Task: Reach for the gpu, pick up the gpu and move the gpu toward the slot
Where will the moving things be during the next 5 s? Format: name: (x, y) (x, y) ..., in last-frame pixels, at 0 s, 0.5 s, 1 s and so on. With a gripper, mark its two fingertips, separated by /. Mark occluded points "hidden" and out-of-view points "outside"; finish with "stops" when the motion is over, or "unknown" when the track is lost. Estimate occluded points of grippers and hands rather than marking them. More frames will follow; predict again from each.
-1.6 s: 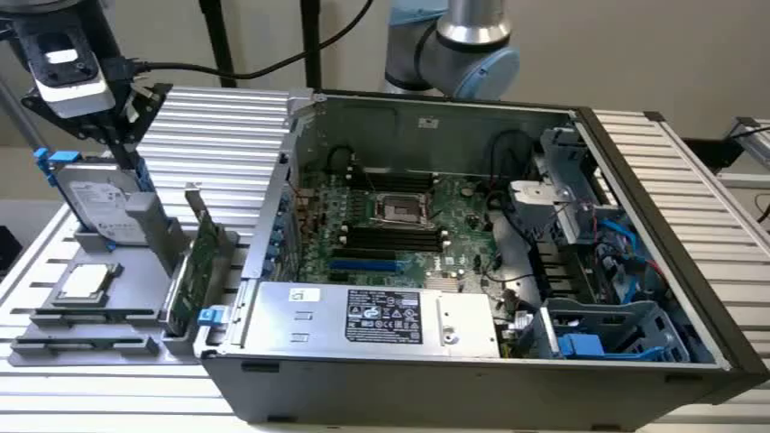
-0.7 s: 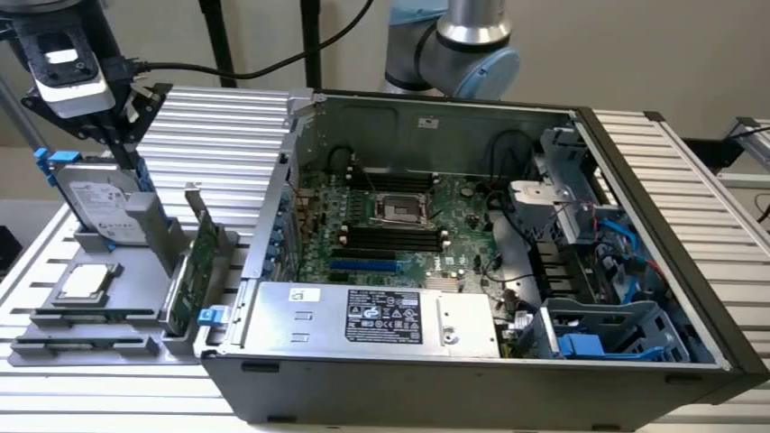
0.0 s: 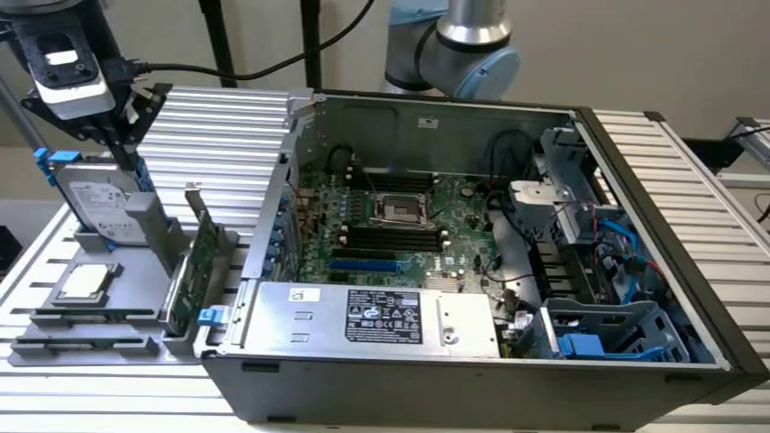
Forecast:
black two-finger gripper: (126, 170)/(134, 170) (132, 177)/(140, 177) (138, 186)/(147, 186) (143, 196)/(152, 196) (146, 206)/(155, 206) (148, 218)/(158, 218) (150, 220)/(160, 220) (153, 223)/(163, 223) (154, 224)/(164, 224) (152, 224)/(168, 224) (144, 225)/(174, 225)

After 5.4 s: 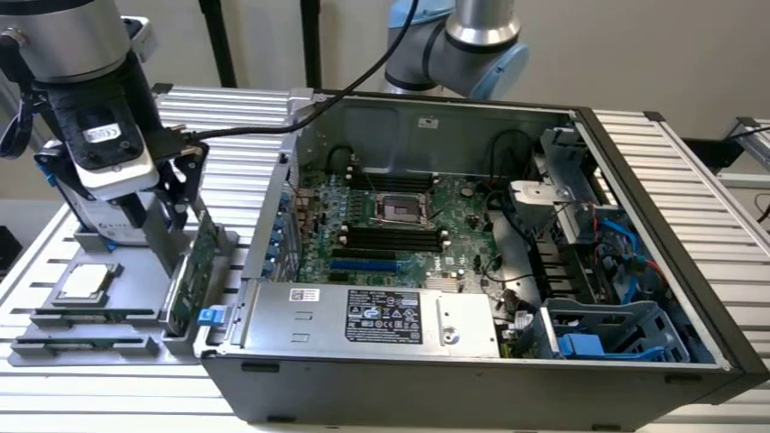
black two-finger gripper: (137, 226)/(179, 226) (138, 231)/(180, 231) (140, 237)/(181, 237) (143, 242)/(184, 242) (146, 248)/(187, 248) (149, 254)/(190, 254) (153, 258)/(192, 258) (156, 263)/(195, 263) (159, 267)/(197, 267) (163, 271)/(200, 271) (164, 273)/(201, 273)

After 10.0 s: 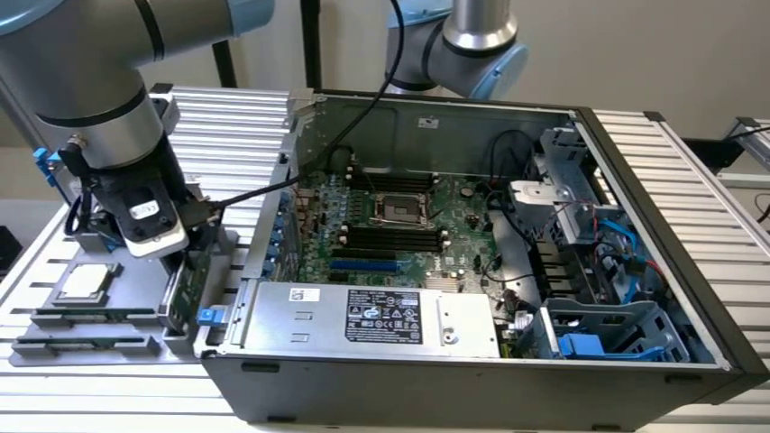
green graphics card: (189, 272) (186, 267) (182, 260) (177, 250) (172, 239) (170, 228) (172, 215) (177, 201) (192, 185) (211, 171) (231, 159)
black two-finger gripper: (172, 269)/(191, 271) (169, 263)/(189, 264) (166, 254)/(186, 256) (161, 241)/(182, 243) (158, 227)/(179, 230) (155, 214)/(177, 216) (156, 198)/(178, 200) (161, 182)/(184, 184) (176, 163)/(200, 165) (195, 145)/(219, 148) (217, 129)/(242, 131)

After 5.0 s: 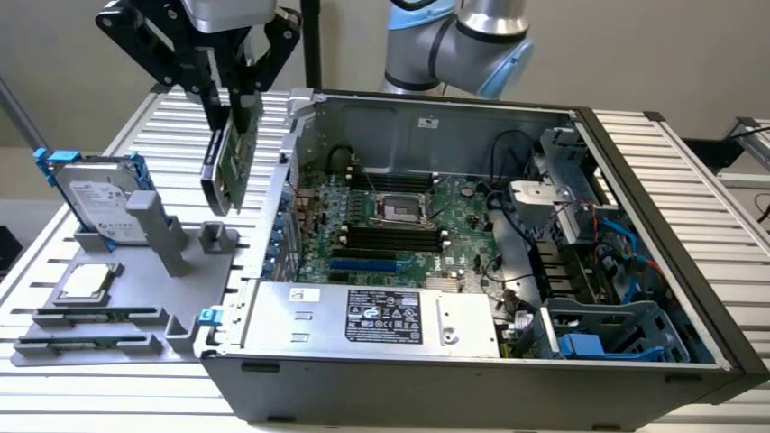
green graphics card: (231, 159) (255, 159) (279, 160) (303, 160) (332, 164) (360, 167) (383, 171) (402, 174) (414, 177) (426, 179) (433, 180)
black two-finger gripper: (217, 129)/(242, 131) (243, 129)/(268, 132) (269, 129)/(294, 132) (296, 130)/(320, 132) (323, 135)/(346, 137) (350, 140)/(373, 142) (374, 144)/(396, 146) (393, 148)/(415, 149) (404, 150)/(426, 151) (416, 153)/(437, 154) (422, 154)/(444, 155)

